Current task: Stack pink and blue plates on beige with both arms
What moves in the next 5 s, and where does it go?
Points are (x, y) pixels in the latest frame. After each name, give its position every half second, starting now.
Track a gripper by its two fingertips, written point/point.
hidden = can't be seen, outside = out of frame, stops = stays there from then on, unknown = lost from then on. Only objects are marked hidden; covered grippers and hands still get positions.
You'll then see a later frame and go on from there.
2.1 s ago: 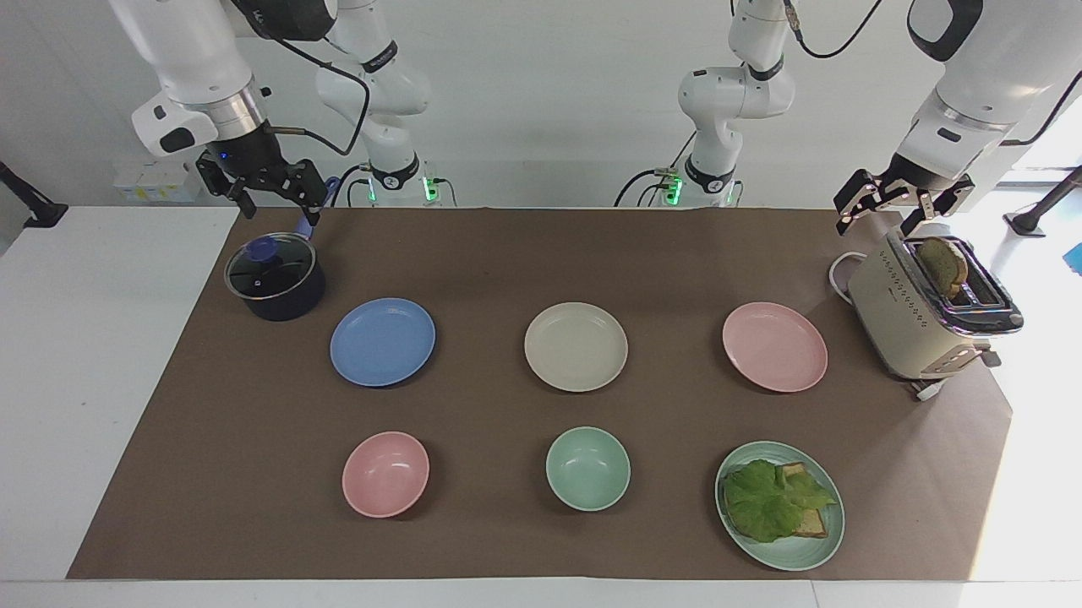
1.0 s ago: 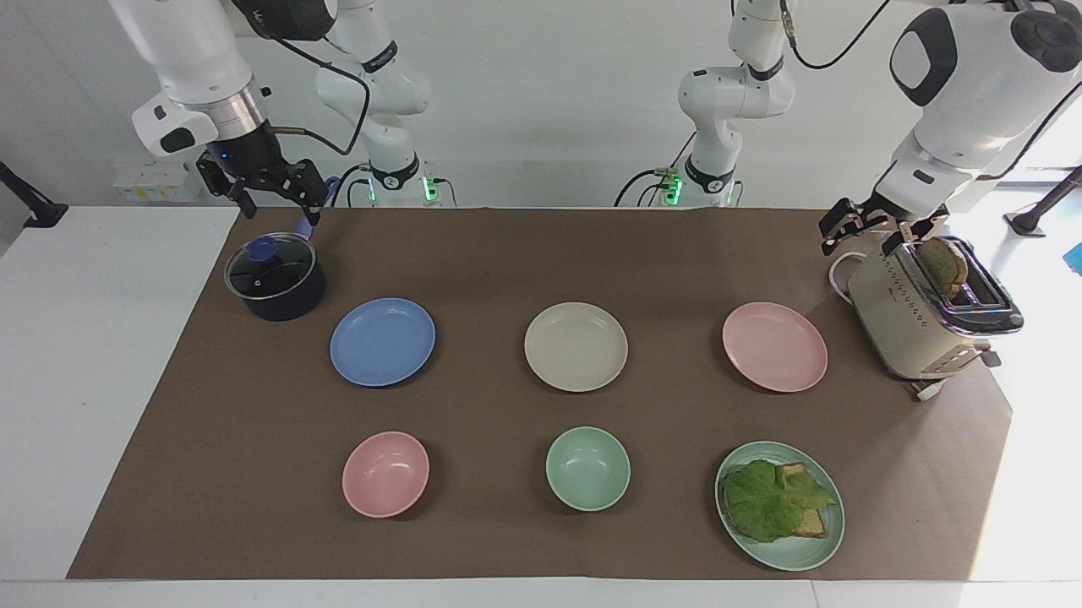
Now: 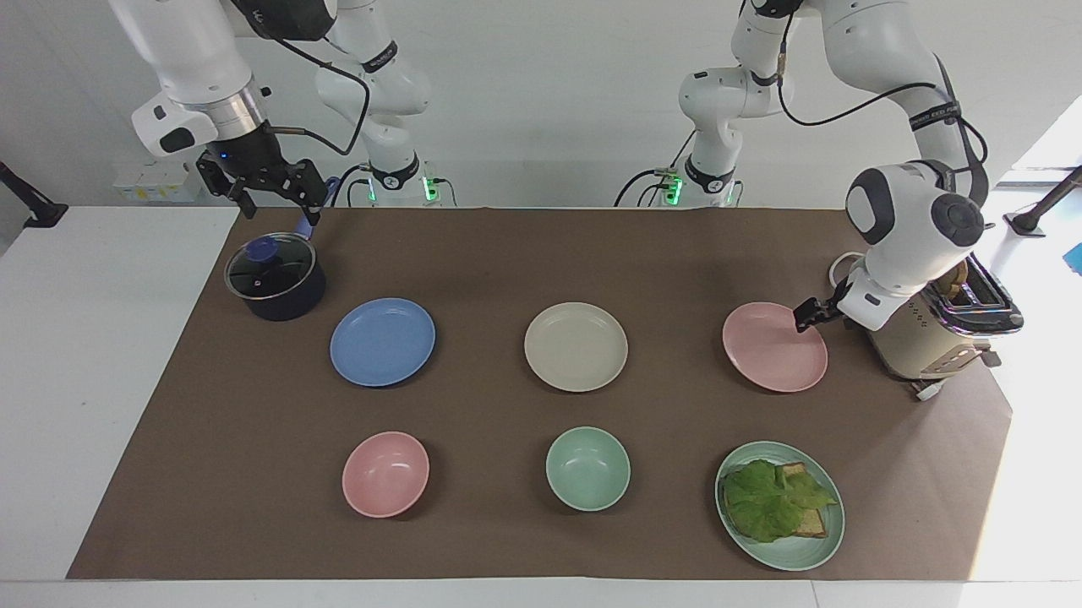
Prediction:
pink plate: (774, 346) (774, 346) (772, 345) (754, 333) (696, 320) (602, 334) (576, 345) stops
robot's left gripper: (803, 328)/(848, 324) (797, 340)/(839, 336) (804, 341)/(820, 339) (812, 316)/(815, 316) (746, 301)/(748, 301) (630, 318)/(632, 318) (616, 328)/(637, 323) (693, 331)/(737, 321) (807, 286)/(862, 283) (833, 258)/(891, 258) (833, 258)/(891, 258)
robot's right gripper: (254, 214)/(313, 221) (252, 214)/(312, 221) (252, 214)/(311, 221) (252, 214)/(311, 221) (252, 214)/(311, 221) (252, 214)/(311, 221) (252, 214)/(311, 221) (252, 214)/(311, 221) (252, 214)/(311, 221) (251, 236)/(310, 243) (276, 297)/(329, 302)

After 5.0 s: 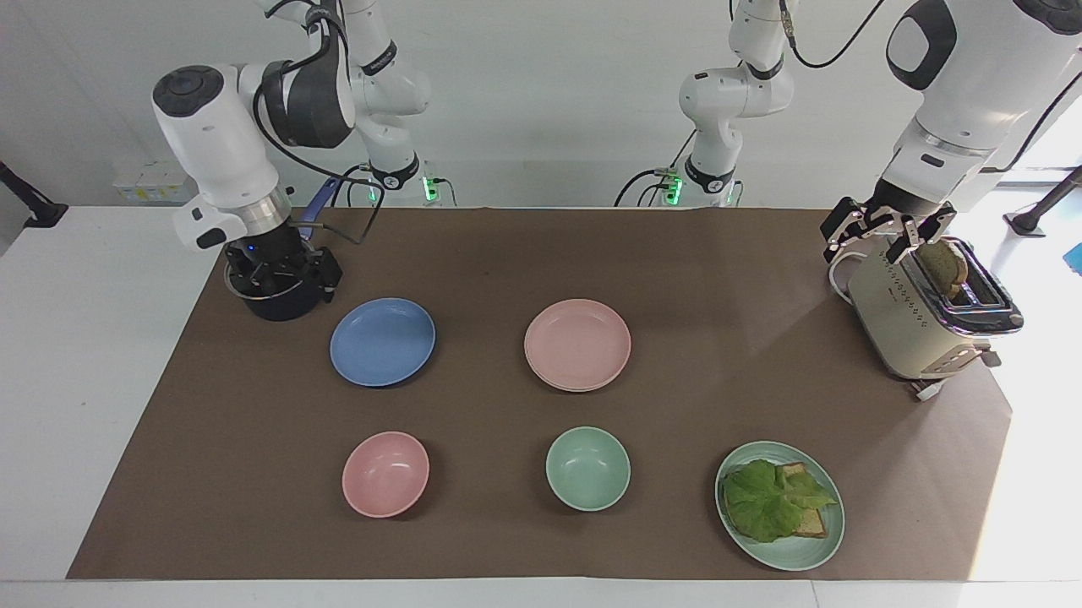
blue plate: (382, 341) (382, 341) (382, 341) (382, 342) (386, 348) (415, 338) (481, 315) (563, 318) (575, 332) stops
robot's right gripper: (273, 292)/(327, 297) (299, 345)/(349, 347) (304, 350)/(349, 351) (324, 351)/(343, 351) (336, 351)/(340, 351) (351, 337)/(354, 337) (426, 312)/(428, 312) (516, 316)/(518, 316) (522, 330)/(524, 330) stops

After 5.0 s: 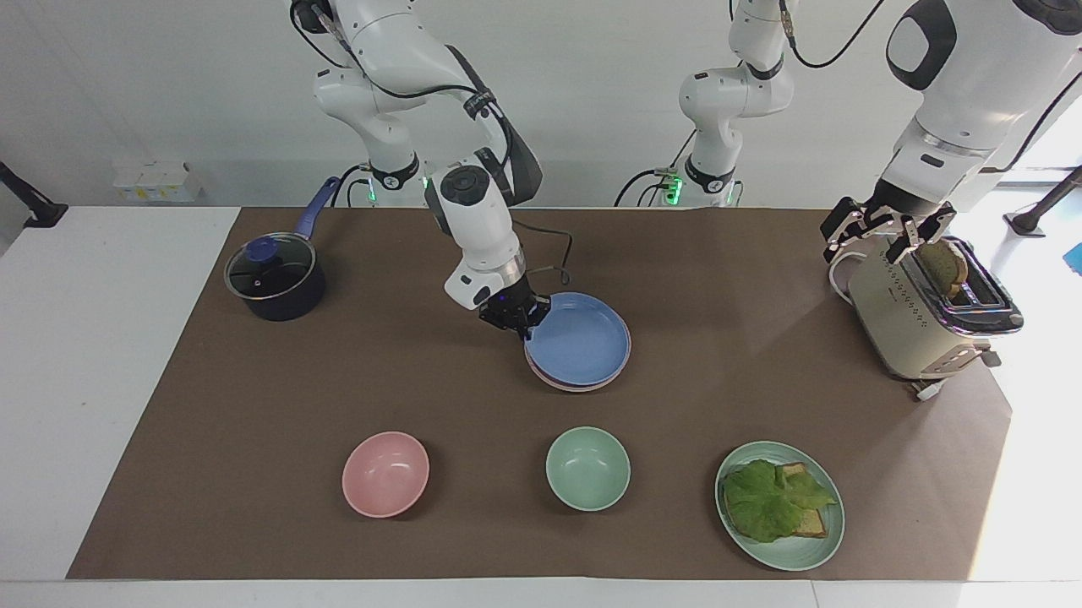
robot's right gripper: (524, 338)/(528, 337) (503, 343)/(539, 339) (417, 320)/(467, 321) (290, 291)/(343, 294) (232, 248)/(292, 254) (232, 229)/(293, 234) (233, 233)/(295, 238) (247, 224)/(309, 228) (244, 218)/(305, 222) stops

